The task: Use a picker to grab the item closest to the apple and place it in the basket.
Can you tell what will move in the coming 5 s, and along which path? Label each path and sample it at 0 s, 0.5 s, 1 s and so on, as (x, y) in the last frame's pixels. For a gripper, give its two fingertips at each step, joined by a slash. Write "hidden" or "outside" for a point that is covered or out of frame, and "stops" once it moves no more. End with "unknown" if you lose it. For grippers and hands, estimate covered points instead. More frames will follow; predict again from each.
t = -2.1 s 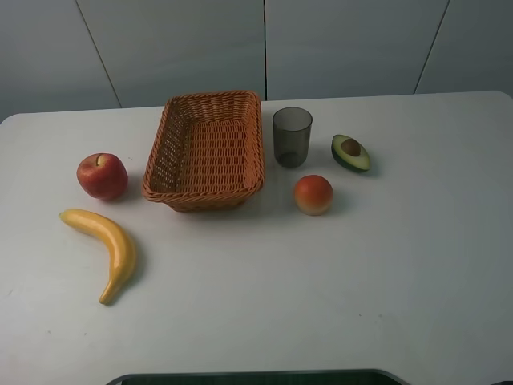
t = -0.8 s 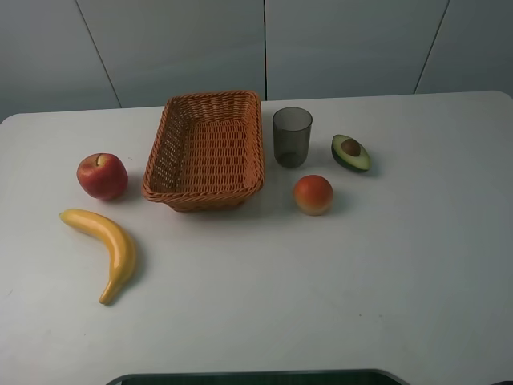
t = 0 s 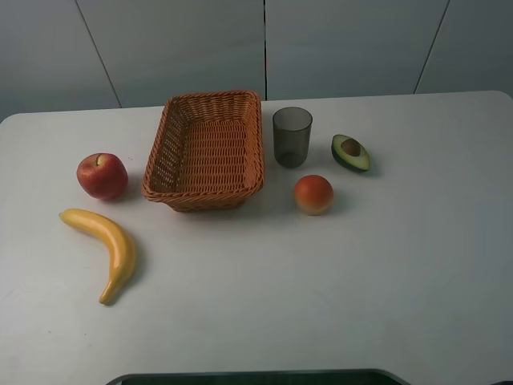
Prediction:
yellow banana: (109, 246) (109, 246) (109, 246) (109, 248) (108, 249) (107, 249) (107, 249) (107, 248) (86, 248) (59, 246) (67, 221)
black robot gripper: outside (54, 187)/(54, 253) (92, 198)/(79, 257) (100, 209)/(83, 258) (107, 220)/(88, 259) (104, 227)/(90, 254) (100, 229)/(91, 250) (100, 229)/(91, 249) (83, 227)/(73, 250) (61, 223)/(49, 249) (79, 201)/(69, 231)

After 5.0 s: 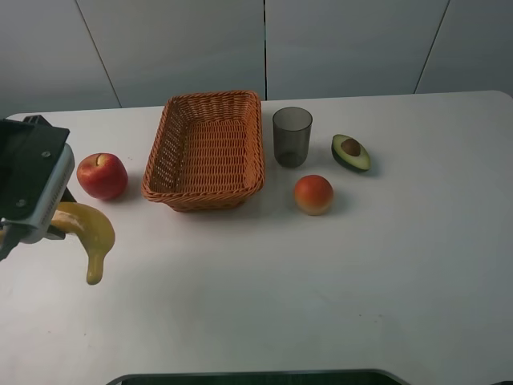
yellow banana: (65, 226) (91, 159) (135, 124) (166, 103) (181, 104) (190, 118) (200, 135) (202, 139) stops
black robot gripper: (78, 206)/(65, 237) (95, 146)/(111, 163) (127, 115)/(147, 122) (155, 98)/(174, 100) (170, 101)/(189, 102) (169, 112)/(196, 109) (161, 120)/(201, 109) (112, 103)/(163, 102) (36, 84)/(94, 89) outside outside

